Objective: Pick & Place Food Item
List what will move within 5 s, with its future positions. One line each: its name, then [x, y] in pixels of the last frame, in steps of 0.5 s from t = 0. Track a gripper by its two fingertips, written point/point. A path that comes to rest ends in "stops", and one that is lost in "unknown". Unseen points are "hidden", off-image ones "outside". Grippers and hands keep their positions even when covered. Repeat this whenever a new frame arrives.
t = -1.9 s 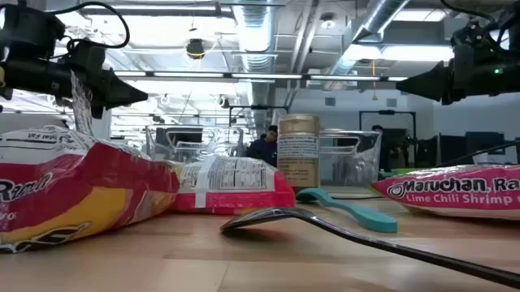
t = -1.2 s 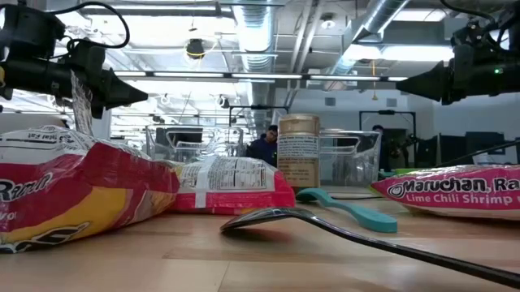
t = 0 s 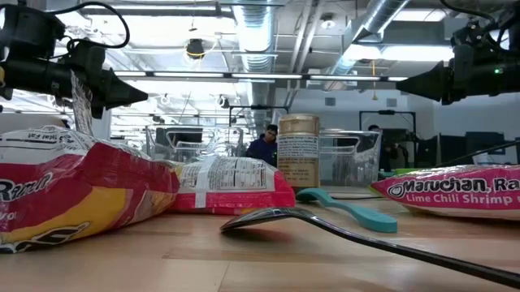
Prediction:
robot's left gripper: [148, 98]/[148, 98] [148, 98]/[148, 98] [148, 98]/[148, 98] [148, 98]/[148, 98] [148, 98]/[148, 98] [148, 98]/[148, 98] [148, 98]/[148, 98] [148, 98]/[148, 98] [148, 98]/[148, 98] [148, 94]/[148, 94] [149, 86]/[149, 86]

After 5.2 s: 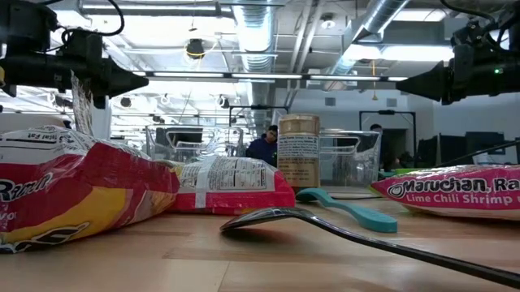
robot's left gripper: [149, 83]/[149, 83] [145, 51]/[145, 51] [127, 8]/[127, 8] outside stops
robot's right gripper: [395, 87]/[395, 87] [395, 87]/[395, 87] [407, 37]/[407, 37] [413, 20]/[413, 20] [419, 32]/[419, 32] [408, 41]/[408, 41] [410, 54]/[410, 54] [429, 73]/[429, 73] [439, 116]/[439, 116] [405, 145]/[405, 145] [411, 177]/[411, 177]

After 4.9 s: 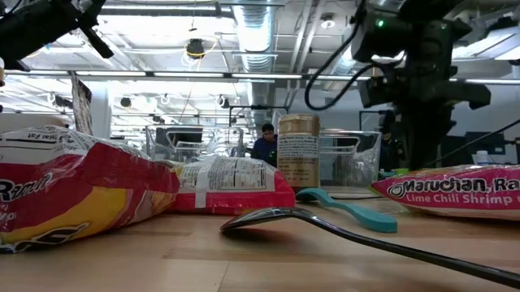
metal spoon: [382, 195] [382, 195] [382, 195] [382, 195] [382, 195] [382, 195] [391, 196] [401, 197] [406, 198] stops
robot's right gripper: [411, 173]/[411, 173] [404, 179]/[404, 179] [403, 162]/[403, 162] [449, 163]/[449, 163] [411, 168]/[411, 168] [402, 173]/[402, 173] [393, 194]/[393, 194] [408, 194]/[408, 194] [410, 168]/[410, 168] [418, 184]/[418, 184] [422, 182]/[421, 182]

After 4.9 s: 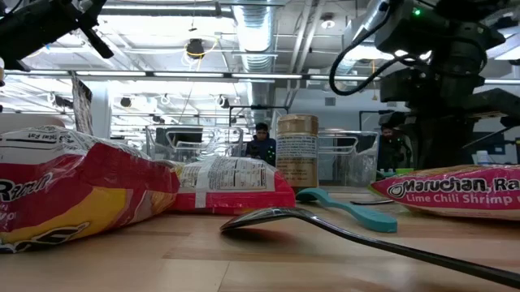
metal spoon: [406, 198] [406, 198] [406, 198] [406, 198] [406, 192] [420, 165] [405, 94] [321, 40] [296, 37] [297, 43] [286, 52]
robot's left gripper: outside outside outside [132, 5]/[132, 5] [132, 5]/[132, 5] [132, 5]/[132, 5] [132, 5]/[132, 5] [132, 5]/[132, 5] [131, 6]/[131, 6] [178, 1]/[178, 1] [211, 21]/[211, 21]
robot's right gripper: [418, 181]/[418, 181] [432, 185]/[420, 183] [439, 205]/[425, 202] [434, 203]/[423, 200] [427, 201]/[426, 201] [419, 180]/[418, 180] [387, 96]/[387, 96] [300, 27]/[300, 27] [287, 35]/[287, 35] [292, 40]/[293, 40] [281, 62]/[282, 62]

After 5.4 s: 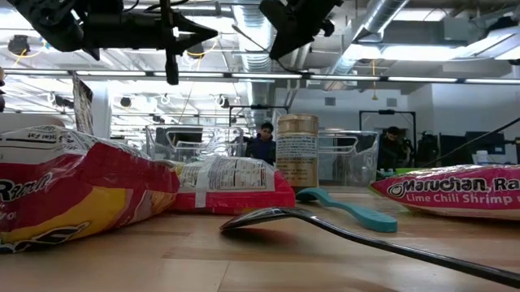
metal spoon: [275, 59] [275, 59] [277, 61] [279, 63] [280, 63] [280, 63] [280, 63] [280, 63] [274, 61] [253, 53] [211, 51]
robot's left gripper: [216, 33]/[216, 33] [216, 38]/[216, 31] [225, 43]/[226, 28] [243, 44]/[246, 29] [242, 46]/[245, 31] [243, 43]/[244, 37] [243, 43]/[243, 43] [243, 43]/[243, 43] [243, 43]/[243, 43] [227, 30]/[227, 30] [184, 21]/[184, 21]
robot's right gripper: [273, 57]/[273, 57] [272, 57]/[273, 57] [274, 59]/[274, 59] [278, 63]/[278, 63] [280, 64]/[280, 64] [279, 63]/[280, 63] [279, 63]/[279, 63] [276, 64]/[281, 63] [285, 45]/[294, 45] [305, 19]/[312, 21] [305, 34]/[308, 35]

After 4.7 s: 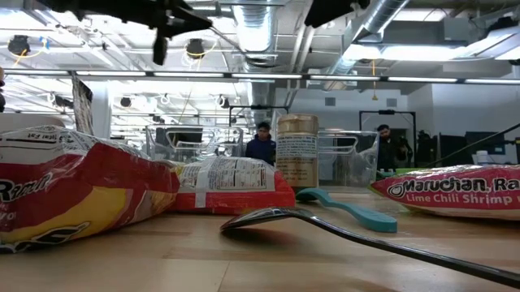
metal spoon: [241, 49] [191, 53] [145, 67] [106, 73] [81, 88] [84, 96] hidden hidden hidden hidden hidden
shiny foil snack packet: [83, 115] [83, 115] [83, 115] [73, 116] [65, 117] [73, 117] [75, 116] stops
robot's left gripper: [211, 24]/[211, 24] [170, 23]/[170, 23] [145, 49]/[145, 49] [122, 39]/[123, 39] [102, 61]/[102, 61] [95, 69]/[95, 69] [92, 87]/[92, 87] [92, 101]/[92, 101] [98, 106]/[99, 106] [96, 116]/[97, 116] [88, 120]/[91, 117]
robot's right gripper: [306, 25]/[312, 26] [305, 34]/[307, 35] stops

